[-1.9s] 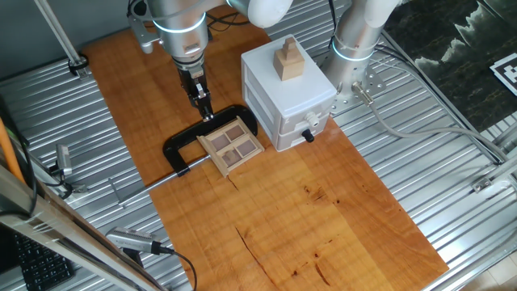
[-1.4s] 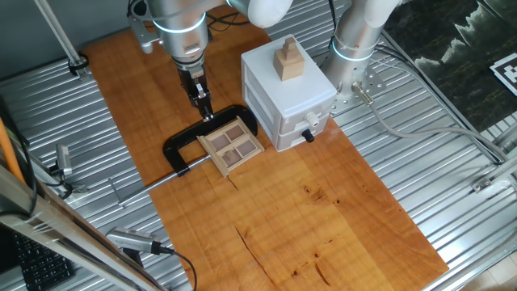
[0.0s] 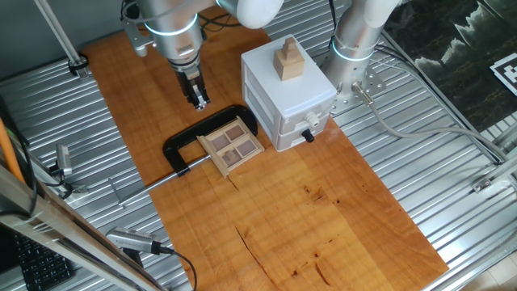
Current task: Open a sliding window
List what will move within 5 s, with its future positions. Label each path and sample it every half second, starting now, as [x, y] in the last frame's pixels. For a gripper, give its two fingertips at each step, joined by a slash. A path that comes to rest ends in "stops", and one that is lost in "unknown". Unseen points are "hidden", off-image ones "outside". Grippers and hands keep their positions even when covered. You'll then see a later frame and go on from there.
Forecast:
gripper: [200, 109]/[199, 107] [200, 107]/[200, 107] [201, 107]/[201, 107] [202, 106]/[202, 106] [202, 106]/[202, 106] [202, 106]/[202, 106] [203, 106]/[203, 106] [203, 106]/[203, 106] [202, 106]/[202, 106] [204, 106]/[204, 106] [214, 112]/[214, 112]

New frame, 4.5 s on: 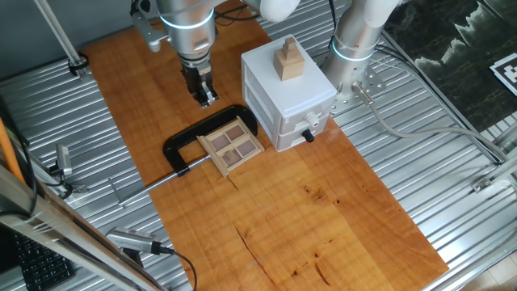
gripper: [203, 106]/[203, 106] [211, 110]/[211, 110] [214, 116]/[214, 116] [217, 121]/[217, 121] [217, 131]/[217, 131] [221, 132]/[221, 132] stops

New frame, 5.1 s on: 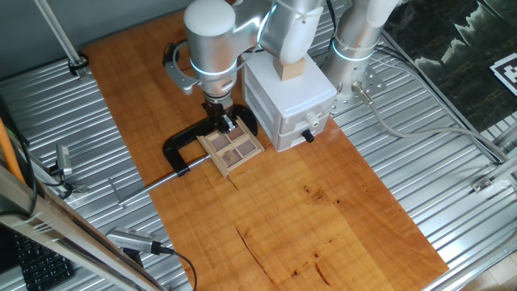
gripper: [221, 132]/[221, 132] [221, 132]/[221, 132] [226, 131]/[226, 131] [232, 130]/[232, 130] stops

